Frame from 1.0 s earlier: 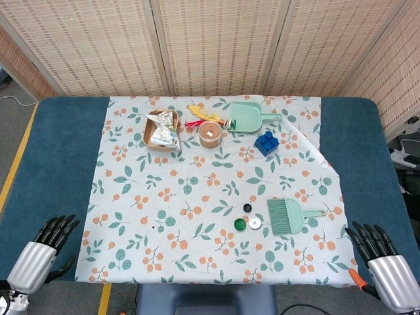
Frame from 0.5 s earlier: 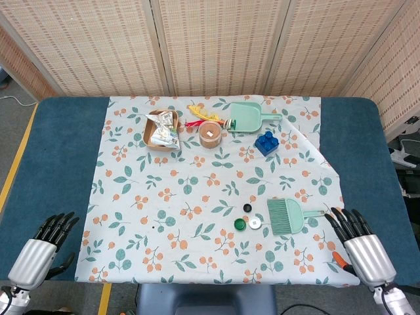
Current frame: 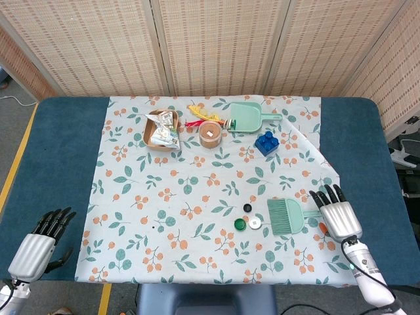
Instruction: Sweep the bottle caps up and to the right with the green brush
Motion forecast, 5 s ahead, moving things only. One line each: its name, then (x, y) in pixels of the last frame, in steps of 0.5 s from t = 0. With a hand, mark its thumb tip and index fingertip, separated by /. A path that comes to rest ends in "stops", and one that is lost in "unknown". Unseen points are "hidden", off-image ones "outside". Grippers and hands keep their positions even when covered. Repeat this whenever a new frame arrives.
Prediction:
green hand brush: (291, 216) (291, 216) (291, 216) (293, 217) (292, 218) (291, 214) (271, 216) (241, 228) (239, 228) (250, 222) (265, 214)
right robot hand: (320, 224)/(310, 192) (316, 220)/(307, 198) (314, 219)/(308, 203) (314, 220)/(307, 205) (313, 220)/(306, 205) (315, 217)/(307, 200) (294, 214)/(283, 198) (264, 215)/(261, 204) (264, 215)/(261, 204) (272, 209)/(271, 198) (288, 201)/(285, 191)

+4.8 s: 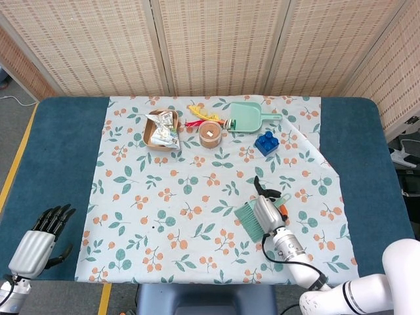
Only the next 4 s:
green hand brush: (259, 218) (274, 207) (289, 195) (303, 184) (314, 179) (313, 180) (267, 207) (250, 221) (249, 218)
black bottle cap: hidden (258, 198) hidden (286, 176) (293, 171) (298, 167) stops
right robot hand: (282, 205)/(280, 195) (297, 196)/(294, 184) (310, 183)/(306, 173) (325, 173)/(322, 163) (338, 170)/(335, 159) (337, 175)/(334, 163) (289, 207)/(280, 192) (272, 224)/(263, 206) (275, 226)/(266, 199)

